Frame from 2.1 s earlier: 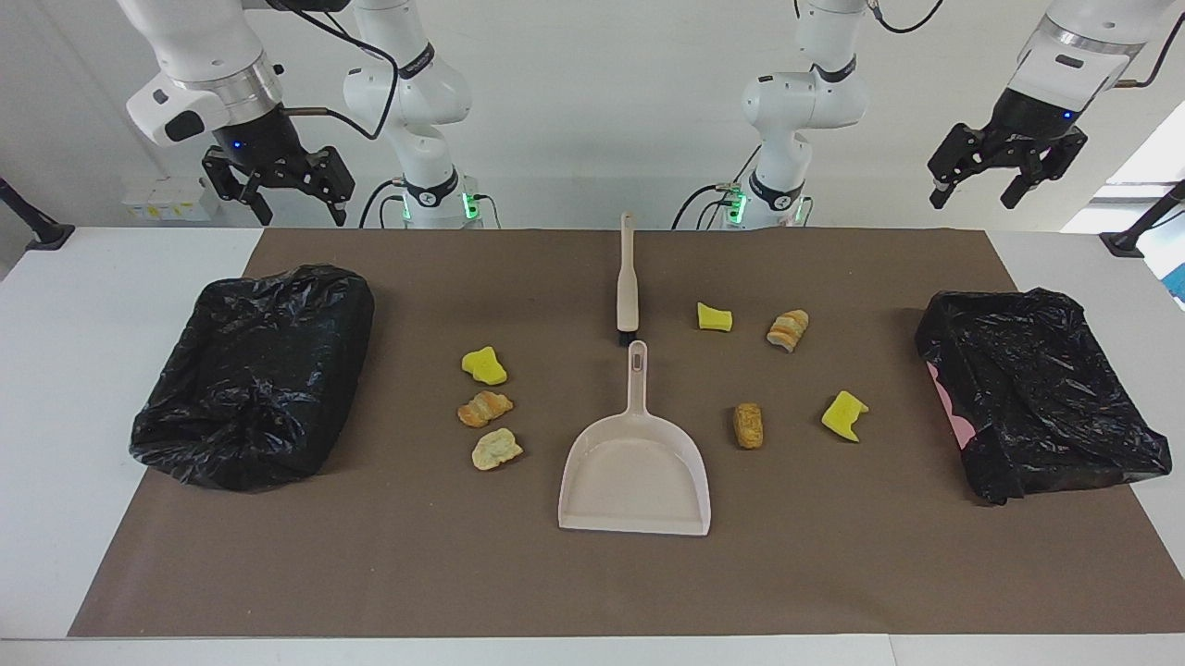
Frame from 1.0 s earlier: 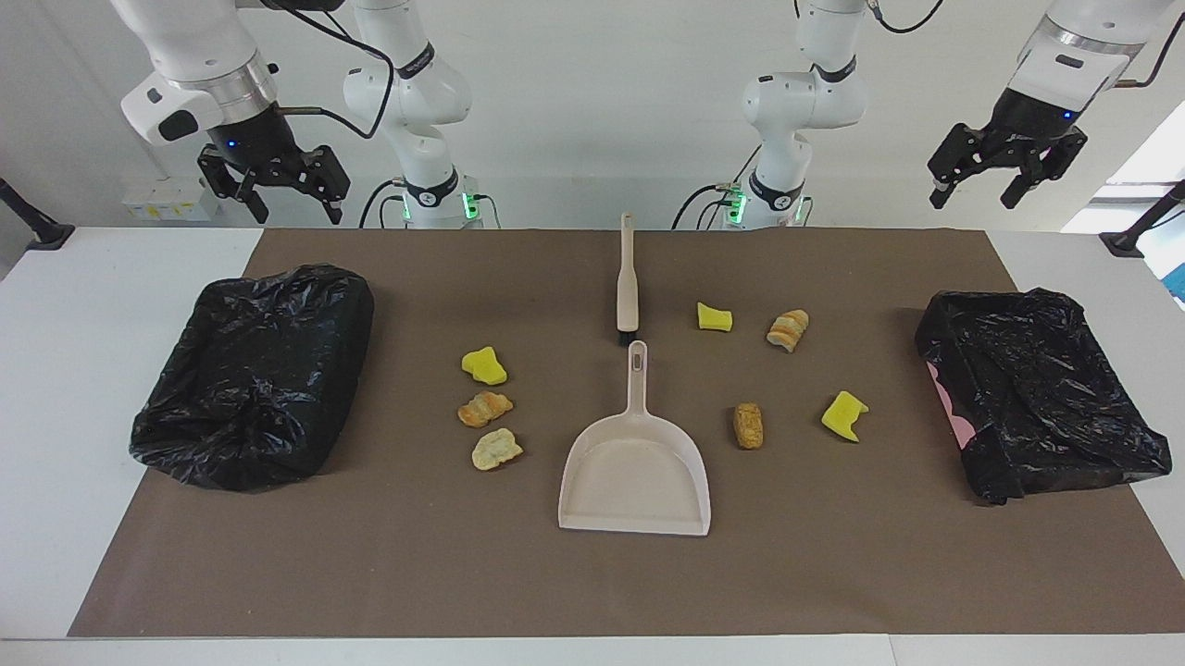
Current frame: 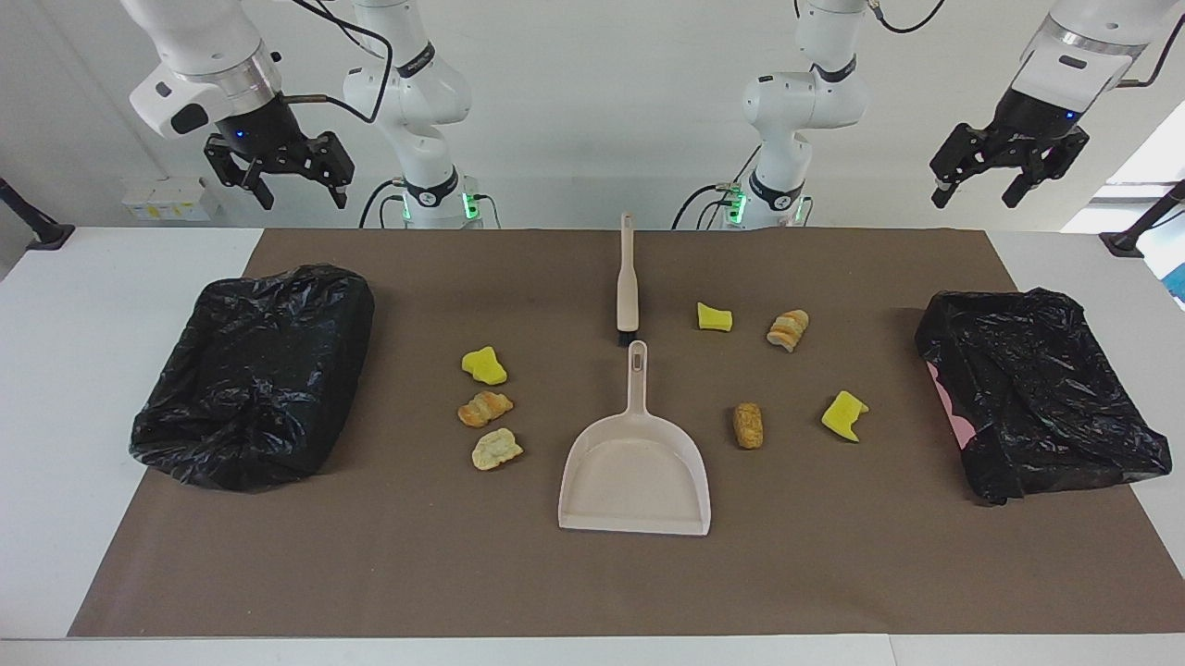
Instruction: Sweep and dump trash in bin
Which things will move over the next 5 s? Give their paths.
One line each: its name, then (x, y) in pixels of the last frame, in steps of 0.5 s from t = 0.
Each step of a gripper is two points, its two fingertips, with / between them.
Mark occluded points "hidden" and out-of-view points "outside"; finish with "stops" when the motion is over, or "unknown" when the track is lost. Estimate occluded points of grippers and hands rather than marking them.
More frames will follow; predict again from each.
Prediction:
beige hand brush: (628, 285) (628, 285) (628, 285) (628, 285) (628, 285) hidden hidden hidden hidden (713, 285) (762, 319)
small yellow sponge piece: (715, 316) (715, 316) (715, 316) (715, 316) (715, 316) (715, 316) (715, 316) (715, 316) (715, 316) (728, 330) (778, 353)
robot's left gripper: (943, 203)/(1008, 202) (895, 200)/(962, 203) (736, 187)/(795, 199) (645, 204)/(695, 212) (612, 222)/(657, 229) (612, 238)/(653, 244) (624, 242)/(637, 244) (632, 241)/(644, 242) (677, 218)/(690, 221) (714, 233)/(726, 236) (764, 268)/(776, 272)
robot's right gripper: (273, 205)/(340, 204) (292, 209)/(359, 206) (395, 278)/(459, 271) (483, 349)/(544, 343) (551, 386)/(609, 377) (601, 388)/(655, 382) (613, 383)/(666, 379) (626, 381)/(663, 379) (624, 382)/(651, 380) (633, 382)/(639, 381) (623, 379)/(634, 379)

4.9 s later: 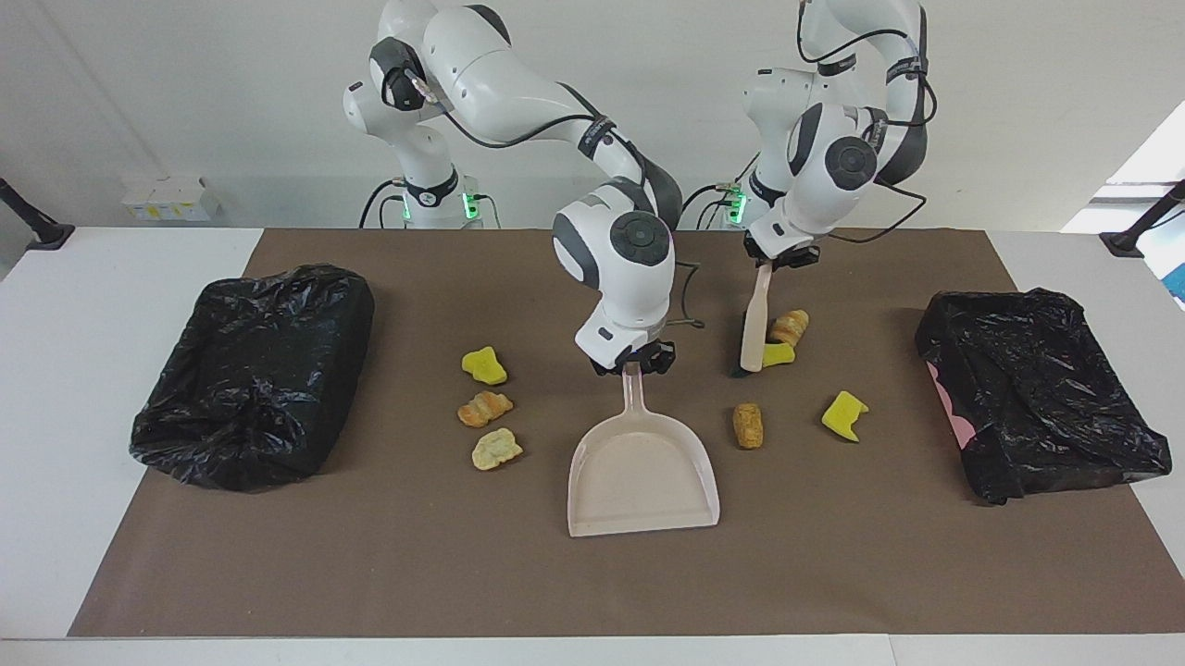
beige dustpan: (641, 464) (635, 457) (633, 457) (625, 456) (611, 444) (599, 420) (596, 402) (583, 390) (597, 380) (612, 372) (626, 375)
beige hand brush: (757, 316) (790, 333) (874, 362) (884, 392) (857, 391) (813, 365) (822, 334) (837, 306) (824, 296) (805, 317) (789, 356)
small yellow sponge piece: (778, 353) hidden (846, 390) (858, 403) (832, 403) (773, 385) (773, 381) (774, 381) (774, 381) (773, 381) (761, 388)
notched yellow sponge piece: (844, 416) (844, 416) (850, 420) (844, 428) (816, 424) (762, 402) stops
striped bread roll: (789, 329) (789, 329) (789, 329) (789, 329) (789, 329) (789, 329) (789, 329) (789, 329) (787, 333) (778, 345) (754, 362)
robot's left gripper: (759, 266)/(772, 269) (786, 273)/(800, 276) (864, 299)/(879, 301) (879, 339)/(894, 342) (861, 343)/(876, 346) (819, 311)/(833, 316) (805, 273)/(819, 272) (794, 255)/(806, 249) (769, 250)/(778, 243) (755, 286)/(764, 278) (753, 308)/(765, 305)
robot's right gripper: (627, 379)/(634, 379) (614, 372)/(632, 372) (610, 371)/(635, 371) (614, 371)/(631, 371) (579, 344)/(598, 342) (536, 334)/(553, 327) (511, 360)/(521, 346) (497, 377)/(500, 362) (510, 378)/(512, 363) (533, 369)/(535, 354) (545, 360)/(549, 347)

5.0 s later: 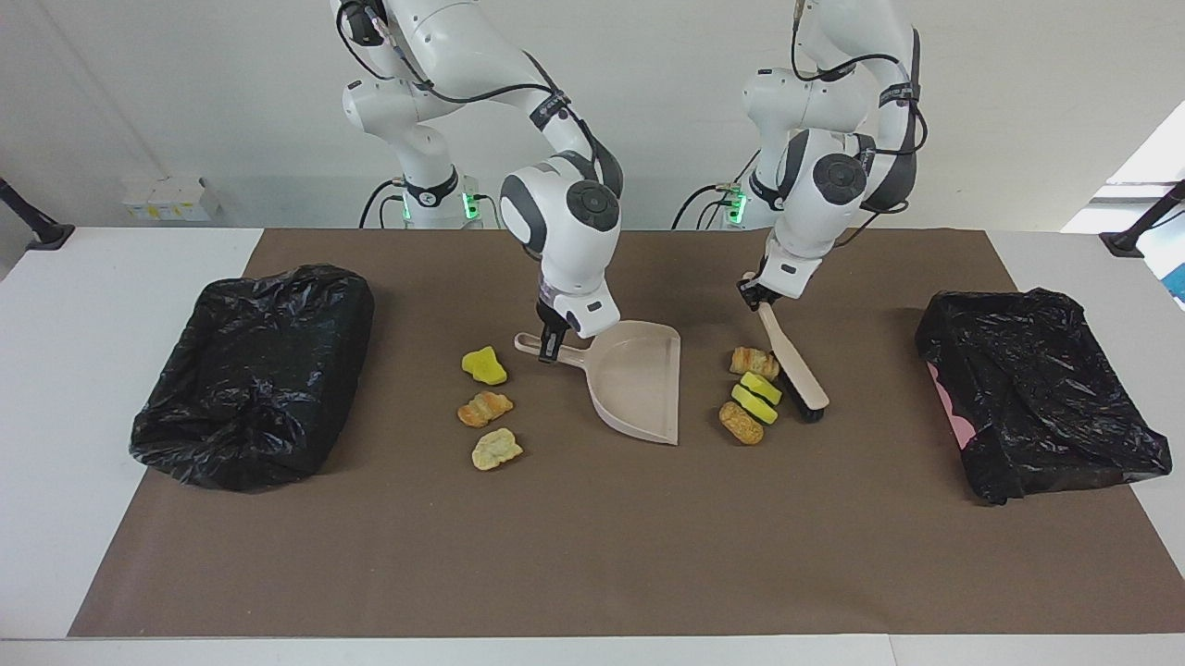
beige dustpan: (626, 376) (628, 377) (626, 377) (626, 377) (627, 377) (622, 376) (624, 376) (618, 377) (597, 381) (526, 382) (395, 368)
beige hand brush: (789, 357) (755, 354) (704, 341) (691, 330) (749, 364) (788, 404) (730, 384) (692, 358) (730, 361) (726, 337) (677, 289)
small yellow sponge piece: (761, 388) (728, 386) (664, 374) (654, 372) (653, 372) (648, 370) (644, 368) (615, 360) (591, 365) (521, 366) (393, 355)
notched yellow sponge piece: (754, 403) (728, 406) (664, 397) (654, 396) (653, 396) (648, 394) (639, 392) (597, 381) (574, 388) (506, 393) (376, 385)
striped bread roll: (754, 363) (721, 360) (687, 349) (654, 339) (642, 342) (637, 340) (639, 340) (637, 339) (613, 343) (545, 340) (418, 325)
brown nugget: (741, 424) (731, 435) (731, 435) (731, 435) (731, 435) (728, 433) (680, 410) (627, 386) (608, 392) (543, 392) (415, 381)
robot's left gripper: (753, 308)/(765, 305) (733, 304)/(746, 303) (690, 289)/(703, 291) (678, 274)/(691, 276) (750, 305)/(764, 307) (802, 344)/(816, 349) (750, 326)/(762, 333) (718, 305)/(729, 312) (747, 305)/(761, 308) (720, 288)/(733, 288) (660, 243)/(673, 242)
robot's right gripper: (545, 360)/(549, 346) (546, 359)/(551, 345) (547, 359)/(552, 345) (547, 358)/(552, 345) (547, 357)/(552, 343) (544, 355)/(548, 341) (545, 351)/(550, 337) (543, 353)/(548, 340) (518, 365)/(523, 351) (441, 377)/(445, 361) (295, 378)/(299, 361)

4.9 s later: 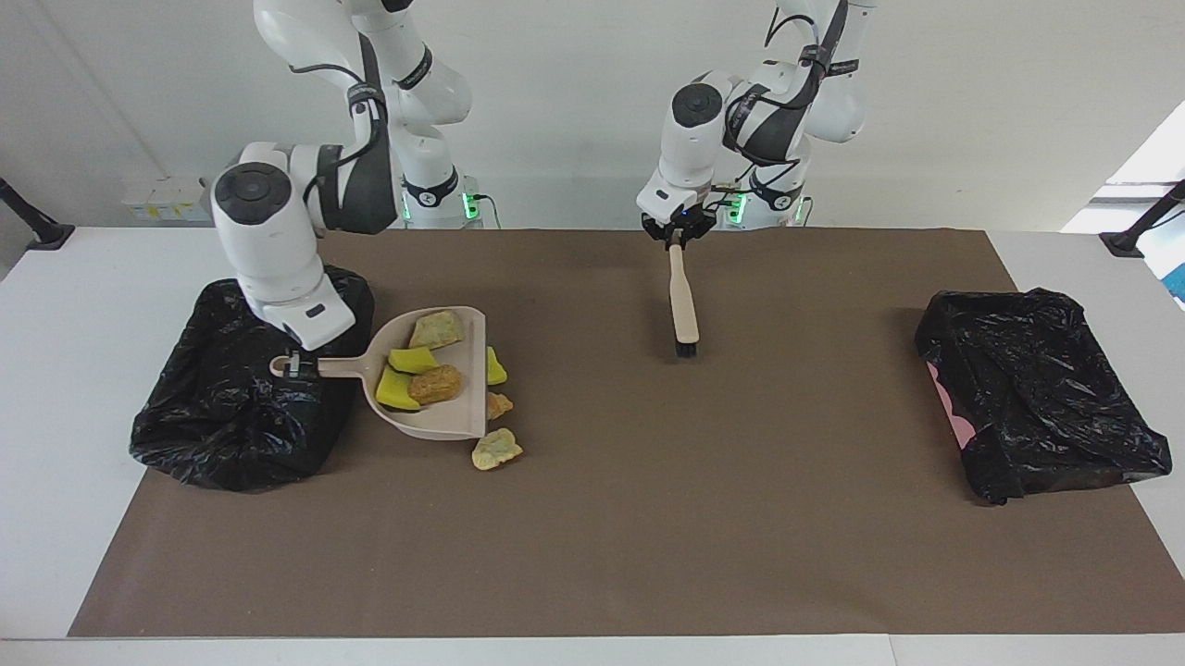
beige dustpan: (415, 372) (274, 342) (189, 323) (165, 328) (150, 305) (148, 293) (228, 306) (326, 331) (408, 377) (488, 400) (561, 415)
beige hand brush: (681, 292) (652, 270) stops
small yellow sponge piece: (413, 359) (269, 331) (190, 308) (188, 315) (248, 324) (245, 329) hidden (244, 329) stops
notched yellow sponge piece: (396, 388) (248, 362) (163, 335) (155, 336) (217, 334) (218, 342) hidden (209, 337) stops
striped bread roll: (437, 329) (299, 301) (223, 281) (216, 291) (248, 293) (260, 297) hidden (274, 313) stops
brown nugget: (435, 385) (293, 355) (211, 337) (202, 348) (242, 356) (229, 360) stops
robot's left gripper: (667, 249)/(680, 248) (637, 232)/(648, 232) (637, 225)/(649, 225) (630, 223)/(653, 223) (644, 259)/(692, 262) (744, 267)/(803, 274) (871, 220)/(940, 226) (929, 214)/(1002, 222) (941, 202)/(1013, 209) stops
robot's right gripper: (315, 380)/(319, 363) (151, 352)/(157, 335) (52, 310)/(60, 293) (46, 289)/(58, 273) (21, 249)/(33, 233) (17, 228)/(32, 213) (101, 254)/(117, 240) (222, 291)/(235, 278) (330, 323)/(345, 312) (437, 325)/(454, 318) (543, 326)/(560, 324)

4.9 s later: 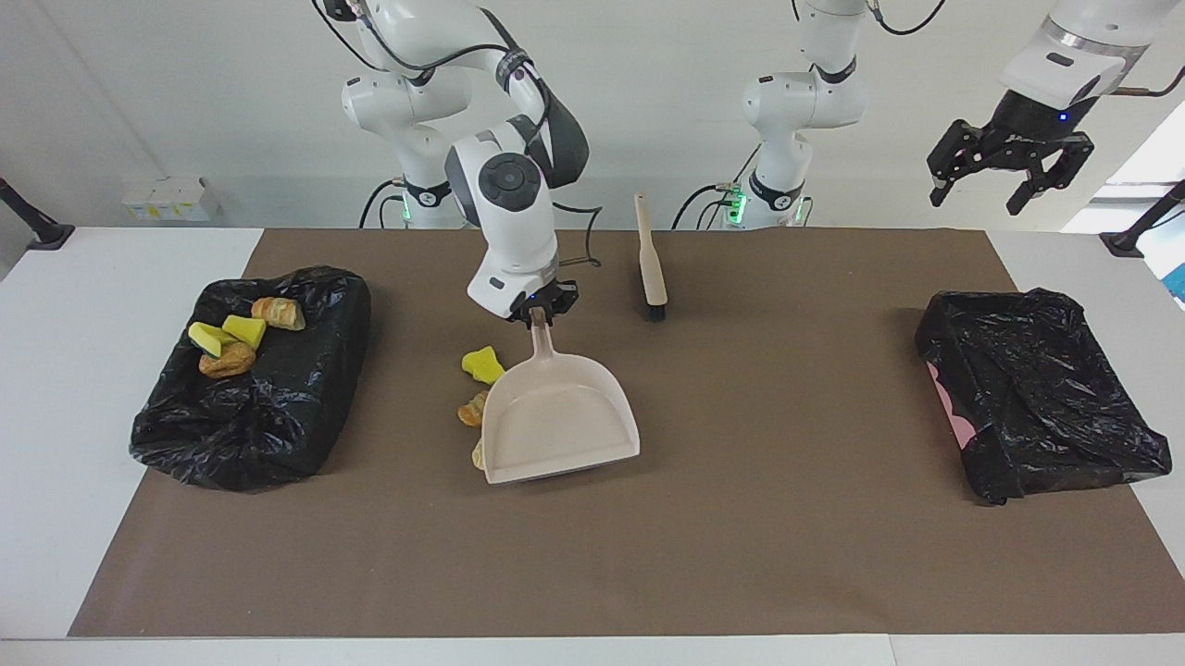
beige dustpan: (556, 413) (598, 434) (633, 451) (633, 451) (633, 451) (633, 451) (633, 451) (633, 451) (633, 451) (633, 451) (642, 457)
beige hand brush: (652, 263) hidden hidden (652, 263) (652, 263) (652, 263) (652, 263) hidden (624, 265) (563, 268) (501, 308)
robot's left gripper: (940, 202)/(1011, 209) (940, 202)/(1011, 209) (940, 202)/(1011, 209) (940, 202)/(1011, 209) (924, 198)/(995, 206) (814, 219)/(884, 231) (697, 307)/(760, 318) (616, 370)/(671, 379) (612, 377)/(664, 383) (612, 376)/(649, 379) (632, 382)/(649, 383)
robot's right gripper: (530, 326)/(547, 323) (610, 356)/(627, 356) (611, 358)/(648, 358) (613, 289)/(662, 284) (622, 241)/(666, 236) (622, 227)/(657, 221) (630, 231)/(657, 227) (640, 232)/(651, 231) (615, 224)/(626, 224) (562, 218)/(575, 219) (496, 261)/(509, 262)

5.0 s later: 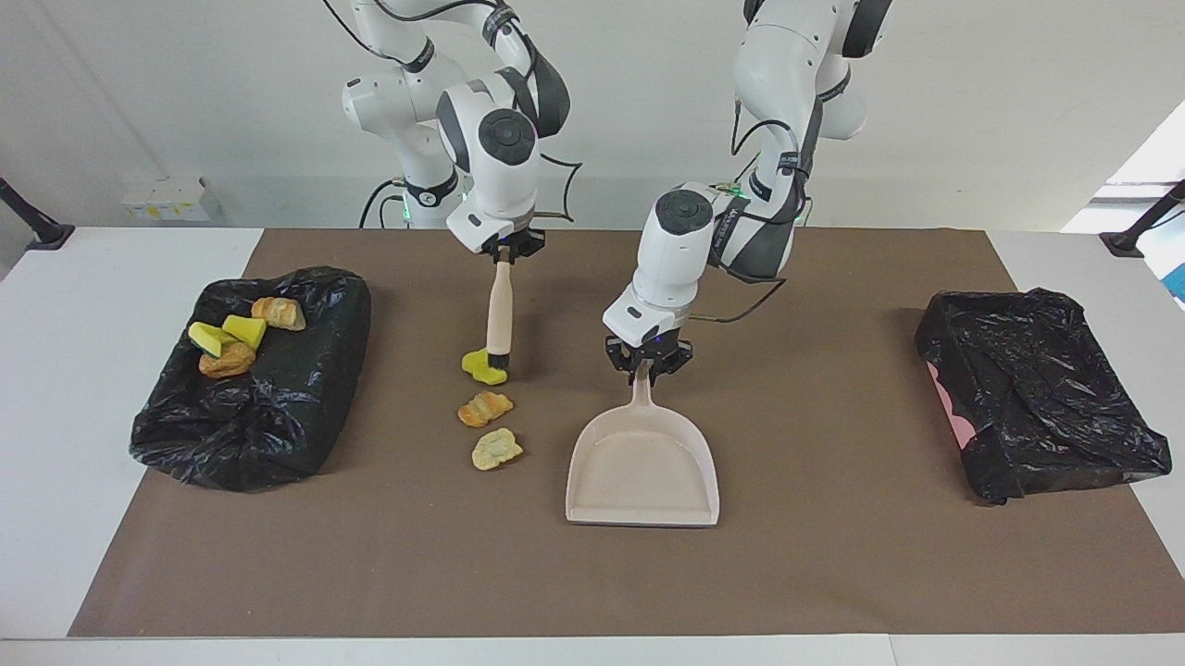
beige dustpan: (643, 457) (660, 465) (668, 468) (655, 447) (653, 415) (657, 394) (655, 383) stops
beige hand brush: (500, 309) (430, 356) (433, 392) (456, 407) (495, 400) (563, 376) (594, 357) (498, 360) (440, 349) (474, 348) (542, 364)
yellow sponge chunk: (483, 364) (483, 364) (483, 364) (483, 364) (483, 364) (483, 364) (483, 364) (483, 364) (484, 365) (505, 369) (576, 377)
small orange croissant: (485, 407) (485, 407) (485, 407) (494, 405) (527, 399) (590, 375) (633, 352) stops
pale bread piece: (496, 448) (496, 448) (496, 448) (502, 446) (533, 434) (594, 405) (643, 383) stops
robot's left gripper: (633, 382)/(650, 383) (659, 383)/(677, 386) (687, 389)/(705, 395) (698, 382)/(713, 393) (715, 365)/(724, 378) (721, 354)/(729, 368) stops
robot's right gripper: (495, 262)/(508, 263) (428, 306)/(442, 307) (425, 345)/(439, 344) (439, 362)/(453, 360) (476, 352)/(490, 350) (551, 327)/(564, 324) (587, 309)/(600, 306) (492, 303)/(506, 302) (440, 297)/(452, 298) (471, 300)/(483, 301) (546, 320)/(559, 318)

